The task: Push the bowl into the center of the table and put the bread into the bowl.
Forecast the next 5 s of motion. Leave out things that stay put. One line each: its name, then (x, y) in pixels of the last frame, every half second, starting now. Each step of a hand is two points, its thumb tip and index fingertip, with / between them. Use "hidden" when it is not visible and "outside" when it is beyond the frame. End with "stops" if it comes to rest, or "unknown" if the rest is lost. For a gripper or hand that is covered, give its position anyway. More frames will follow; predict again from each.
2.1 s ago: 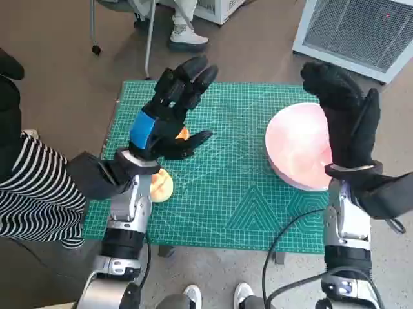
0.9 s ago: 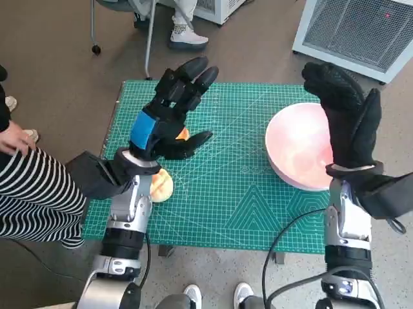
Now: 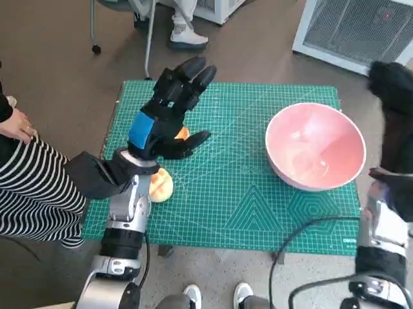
pink bowl: (315, 146) (315, 146) (315, 146) (311, 146) (296, 146) (274, 147) (260, 147) (250, 147) (239, 147) stops
left robot hand: (210, 133)/(214, 68) (208, 132)/(211, 65) (205, 130)/(208, 64) (202, 130)/(203, 64) (199, 134)/(197, 68) (193, 136)/(190, 73) (190, 137)/(186, 74) (190, 138)/(186, 75) (190, 138)/(186, 75) (193, 138)/(190, 73) (196, 137)/(195, 71)
right robot hand: (412, 92)/(374, 66) (412, 109)/(405, 87) (412, 122)/(404, 108) (407, 126)/(383, 116) (388, 117)/(358, 110) (364, 106)/(333, 101) (348, 99)/(318, 95) (335, 94)/(305, 91) (322, 88)/(293, 87) (338, 91)/(293, 80) (353, 95)/(293, 73)
human hand: (19, 138)/(29, 143) (13, 143)/(22, 148) (11, 147)/(19, 150) (8, 154)/(15, 155) (5, 159)/(13, 158) (5, 159)/(14, 157) outside outside outside outside outside

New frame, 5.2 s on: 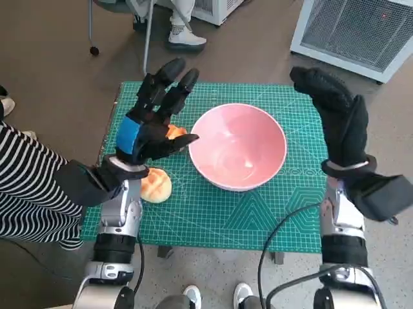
oblong bread loaf: (166, 135) (166, 135) (166, 135) (166, 135) (166, 135) (166, 135) (166, 135) hidden hidden (158, 150) (158, 150)
left robot hand: (197, 136)/(197, 70) (198, 138)/(199, 68) (181, 133)/(189, 67) (159, 129)/(175, 73) (155, 136)/(173, 88) (158, 146)/(175, 104) (162, 154)/(178, 116) (164, 154)/(181, 124) (158, 145)/(175, 123) (151, 130)/(170, 114) (149, 101)/(171, 85)
right robot hand: (359, 96)/(294, 70) (354, 100)/(289, 73) (353, 101)/(288, 74) (356, 101)/(290, 74) (357, 101)/(292, 73) (358, 101)/(294, 73) (361, 102)/(295, 74) (363, 104)/(297, 75) stops

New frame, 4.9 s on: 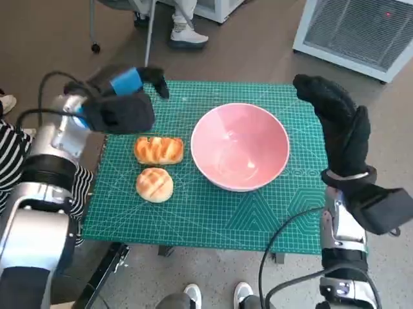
oblong bread loaf: (158, 150) (158, 150) (158, 150) (158, 150) (158, 150) (158, 150) (158, 150) (158, 150) (158, 149) (160, 144) (165, 116)
left robot hand: (143, 113)/(167, 97) (165, 70)/(182, 53) (155, 110)/(184, 65) (152, 137)/(184, 81) (157, 149)/(182, 96) (162, 161)/(180, 112) (159, 166)/(174, 123) (158, 168)/(169, 130) (159, 166)/(170, 132) (161, 160)/(172, 130) (161, 133)/(178, 101)

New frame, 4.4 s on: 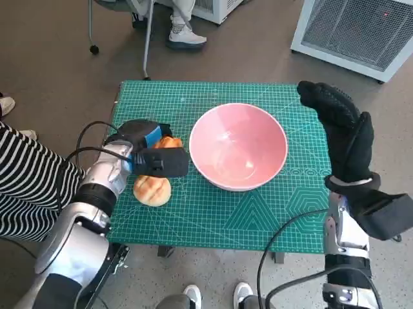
oblong bread loaf: (159, 147) (164, 120) (182, 93) (217, 81) (245, 124) (232, 161) (228, 160) (231, 160) stops
left robot hand: (161, 164)/(172, 134) (161, 136)/(177, 105) (175, 109)/(197, 75) (206, 95)/(238, 61) (232, 138)/(265, 111) (231, 147)/(270, 120) (213, 148)/(257, 99) (165, 155)/(204, 99) (134, 176)/(169, 120) (131, 192)/(166, 143) (141, 198)/(173, 154)
right robot hand: (366, 113)/(301, 84) (365, 113)/(301, 85) (365, 113)/(301, 85) (365, 113)/(301, 86) (368, 117)/(303, 88) (376, 121)/(308, 90) (374, 124)/(309, 92) (372, 126)/(306, 93) (370, 126)/(303, 94) (367, 125)/(301, 95) (367, 126)/(300, 97)

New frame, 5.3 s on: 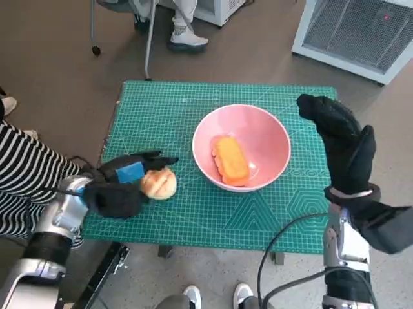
round bread bun: (158, 182) (162, 179) (161, 175) (157, 170) (161, 136) (211, 117) (224, 126) (236, 136) (249, 146) stops
left robot hand: (148, 200)/(178, 160) (154, 196)/(185, 159) (157, 191)/(181, 165) (150, 185)/(177, 162) (152, 153)/(185, 125) (201, 135)/(238, 103) (214, 142)/(254, 109) (228, 150)/(270, 115) (241, 158)/(285, 121) (227, 147)/(258, 100) (213, 136)/(231, 78)
right robot hand: (368, 126)/(301, 97) (370, 127)/(303, 98) (369, 128)/(301, 99) (369, 124)/(301, 96) (367, 127)/(300, 100) (368, 125)/(301, 98) (372, 127)/(305, 99) (376, 129)/(308, 100) (379, 131)/(311, 102) (380, 124)/(312, 91) (381, 116)/(313, 81)

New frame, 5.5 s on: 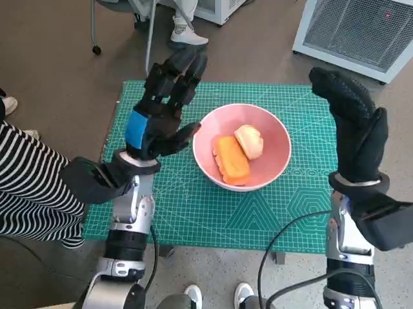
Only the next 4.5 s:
right robot hand: (382, 108)/(314, 71) (382, 103)/(314, 67) (388, 99)/(315, 62) (394, 96)/(317, 60) (391, 96)/(316, 61) (388, 96)/(314, 62) (385, 96)/(312, 65) (381, 97)/(310, 68) stops

